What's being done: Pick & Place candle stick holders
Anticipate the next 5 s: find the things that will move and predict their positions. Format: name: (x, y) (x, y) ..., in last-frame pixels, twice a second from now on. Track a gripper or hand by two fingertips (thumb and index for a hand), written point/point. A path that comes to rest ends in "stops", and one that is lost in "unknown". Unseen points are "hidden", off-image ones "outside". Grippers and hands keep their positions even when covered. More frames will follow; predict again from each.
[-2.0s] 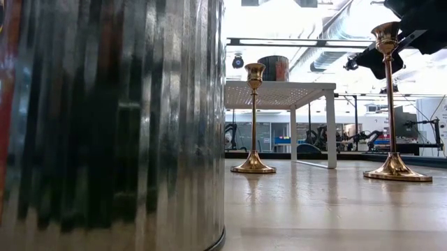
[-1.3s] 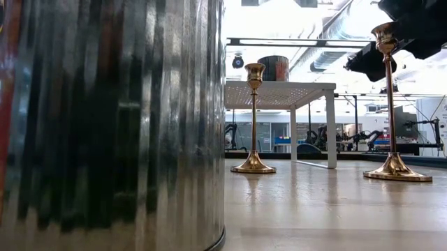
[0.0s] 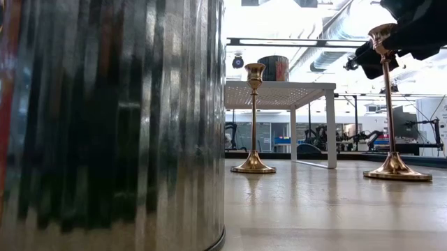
brass candlestick holder: (392, 104) (388, 104) (362, 81) (330, 50) (287, 35) (237, 30) (215, 28) (213, 29) (212, 29) (212, 29) hidden
robot's left gripper: outside outside outside (211, 4)/outside outside outside outside outside outside outside outside
robot's right gripper: (381, 45)/(358, 60) (367, 53)/(357, 59) (365, 19)/(354, 27) outside outside outside outside outside stops

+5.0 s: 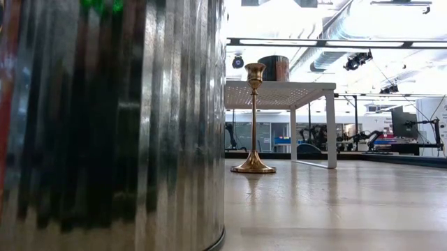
robot's left gripper: outside outside outside outside outside (208, 7)/(208, 7) (218, 45)/(218, 44) (215, 56)/(215, 55) (212, 59)/(212, 59) stops

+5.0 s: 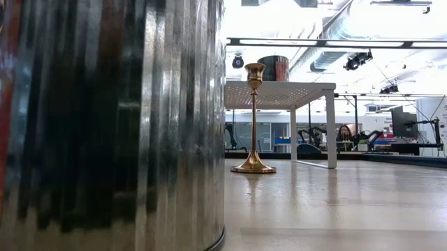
robot's left gripper: (213, 59)/(214, 57) (211, 63)/(215, 55) (204, 62)/(209, 53) (188, 44)/(185, 27) (168, 37)/(157, 12) (154, 45)/(144, 16) (97, 2)/outside (57, 39)/(31, 15) (58, 49)/(34, 28) (60, 48)/(33, 29) (53, 44)/(25, 18)

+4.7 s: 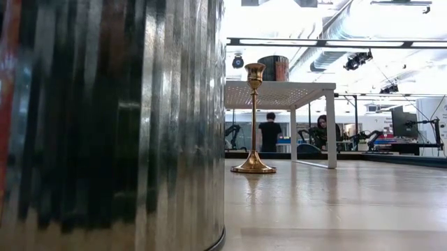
robot's left gripper: (47, 42)/(11, 15) (64, 46)/(40, 21) (67, 56)/(31, 23) (47, 56)/outside (47, 54)/outside (29, 60)/outside (32, 63)/outside (14, 60)/outside outside outside outside

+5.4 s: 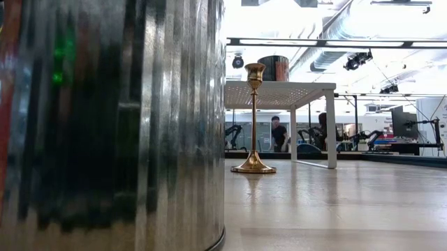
hand on the left: outside outside outside outside outside outside (303, 105)/(307, 108) (326, 89)/(332, 91) (369, 50)/(369, 46) (413, 24)/(402, 23) (433, 34)/(425, 49)
hand on the right: outside outside outside outside outside outside (393, 106)/(402, 111) (409, 128)/(417, 134) (425, 150)/(432, 156) outside outside

